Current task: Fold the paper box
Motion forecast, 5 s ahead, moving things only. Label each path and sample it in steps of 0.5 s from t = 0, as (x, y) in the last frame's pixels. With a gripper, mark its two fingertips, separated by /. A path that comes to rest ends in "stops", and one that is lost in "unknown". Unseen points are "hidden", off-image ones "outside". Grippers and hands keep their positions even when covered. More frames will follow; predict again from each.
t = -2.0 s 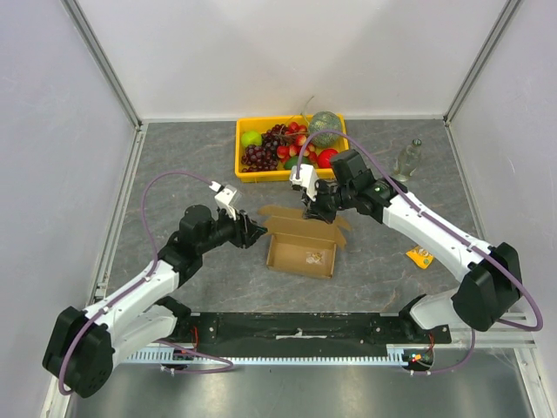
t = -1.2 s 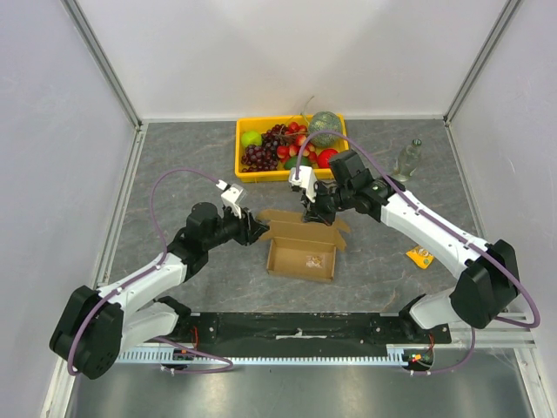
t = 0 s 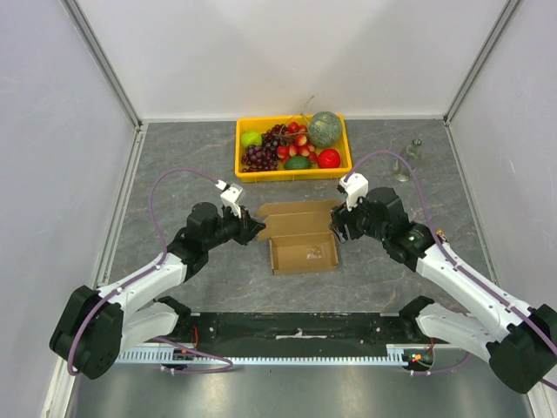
brown cardboard box: (301, 237) (301, 235) (300, 233) (300, 235) (302, 230) (303, 229) (304, 230) (303, 227) (304, 222) (304, 225) (305, 230)
robot's left gripper: (263, 223)/(264, 224) (262, 224)/(263, 225) (262, 224)/(263, 225) (264, 224)/(265, 225) (269, 216)/(270, 217) (270, 210)/(271, 210) (273, 212)/(273, 212) (273, 207)/(273, 207) (274, 202)/(274, 202) (273, 206)/(273, 206) (274, 212)/(274, 212)
robot's right gripper: (330, 225)/(346, 213) (332, 217)/(343, 210) (331, 215)/(337, 212) (331, 215)/(332, 215) (333, 209)/(333, 209) (331, 214)/(331, 214) (333, 214)/(333, 214) (333, 210)/(333, 210) (332, 208)/(332, 208) (330, 210)/(330, 210) (331, 217)/(331, 217)

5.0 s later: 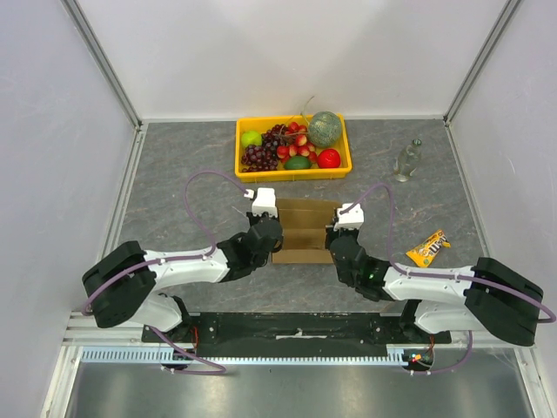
brown cardboard box: (305, 231) (308, 233) (310, 236) (310, 242) (310, 249) (312, 260) (311, 263) (311, 267) (310, 268) (306, 269) (300, 271)
robot's left gripper: (274, 213)/(274, 213) (276, 218)/(276, 218) (279, 227)/(279, 227) (275, 232)/(275, 232) (278, 237)/(278, 237) (282, 246)/(282, 246) (280, 249)/(280, 249) (280, 251)/(280, 251) (278, 252)/(278, 252) (274, 251)/(274, 251) (253, 254)/(265, 253)
robot's right gripper: (331, 218)/(331, 218) (332, 224)/(332, 224) (330, 227)/(337, 226) (330, 225)/(345, 223) (323, 232)/(340, 222) (311, 260)/(321, 241) (312, 259)/(319, 239) (304, 257)/(309, 236) (306, 249)/(309, 236) (302, 245)/(302, 245) (299, 244)/(299, 244)

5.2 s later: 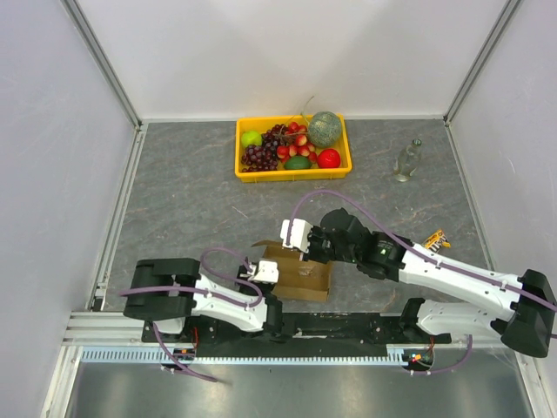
brown cardboard box: (298, 272) (296, 273) (295, 273) (295, 273) (295, 274) (296, 275) (296, 275) (295, 276) (297, 271) (302, 258) (303, 240)
robot's left gripper: (247, 256)/(263, 258) (236, 253)/(256, 255) (229, 253)/(244, 253) (237, 252)/(249, 262) (247, 248)/(259, 264) (264, 228)/(278, 243) (231, 214)/(243, 226) (230, 175)/(244, 178) (224, 200)/(233, 202) (231, 214)/(239, 216) (232, 216)/(239, 219)
robot's right gripper: (298, 244)/(298, 244) (300, 243)/(300, 243) (300, 243)/(300, 243) (299, 244)/(299, 244) (296, 250)/(296, 250) (298, 249)/(298, 249) (300, 249)/(300, 249) (299, 249)/(299, 249) (299, 247)/(299, 247) (306, 232)/(306, 232) (309, 215)/(309, 215)

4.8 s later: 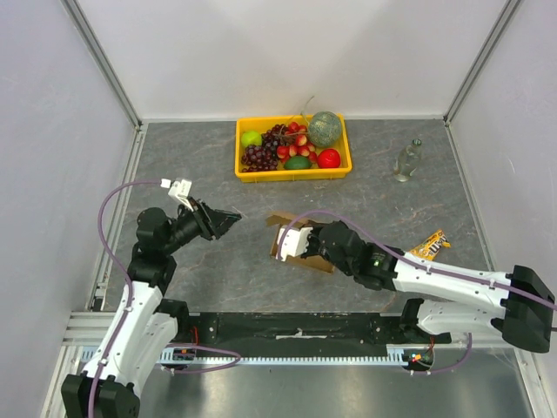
brown cardboard box: (304, 245) (302, 234) (302, 233) (301, 233) (299, 232) (299, 229) (299, 227) stops
robot's left gripper: (232, 213)/(239, 215) (245, 223)/(257, 232) (244, 219)/(261, 229) (256, 212)/(273, 225) (257, 211)/(266, 217) (262, 215)/(263, 216) (263, 214)/(264, 214) stops
robot's right gripper: (308, 221)/(308, 221) (301, 208)/(301, 208) (300, 214)/(300, 214) (300, 213)/(300, 213) (300, 213)/(300, 213) (297, 215)/(298, 205) (319, 196)/(333, 180) (333, 212)/(350, 202) (335, 212)/(345, 206) (335, 214)/(339, 211) (335, 212)/(336, 211)

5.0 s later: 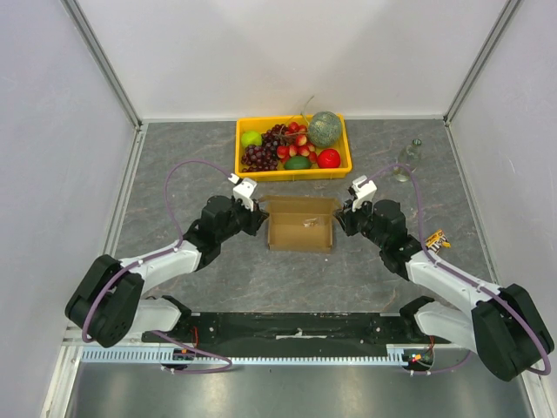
brown cardboard box: (300, 224) (302, 223) (302, 224) (303, 230) (305, 238) (307, 244) (306, 252) (302, 266) (299, 270) stops
robot's left gripper: (267, 213)/(268, 213) (273, 214)/(273, 215) (275, 215)/(275, 215) (274, 222)/(274, 222) (276, 231)/(276, 231) (278, 236)/(278, 236) (279, 238)/(279, 238) (281, 240)/(281, 240) (273, 248)/(276, 249) (266, 252)/(273, 256) (262, 268)/(263, 268)
robot's right gripper: (334, 212)/(335, 211) (332, 211)/(333, 211) (331, 213)/(332, 212) (330, 221)/(332, 220) (331, 232)/(333, 231) (328, 238)/(339, 230) (335, 234)/(349, 223) (317, 241)/(328, 225) (309, 243)/(320, 230) (305, 243)/(316, 231) (305, 244)/(309, 240)

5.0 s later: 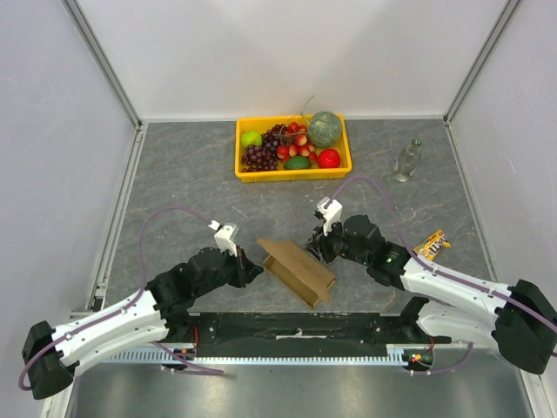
brown cardboard box: (298, 271) (294, 277) (290, 289) (289, 292) (289, 292) (289, 292) (289, 291) (289, 287) (288, 263) (286, 249) (286, 252)
robot's left gripper: (261, 268)/(261, 268) (236, 265)/(236, 265) (233, 266)/(233, 266) (246, 267)/(246, 267) (244, 265)/(244, 265) (244, 264)/(244, 264) (242, 264)/(242, 264) (233, 263)/(233, 263) (229, 264)/(229, 264) stops
robot's right gripper: (303, 245)/(307, 241) (287, 266)/(289, 262) (286, 273)/(291, 266) (297, 251)/(306, 240) (295, 324)/(295, 313) (285, 340)/(285, 340) (286, 330)/(286, 330) (287, 312)/(287, 312) (285, 280)/(285, 280) (279, 275)/(279, 275) (259, 257)/(259, 257)

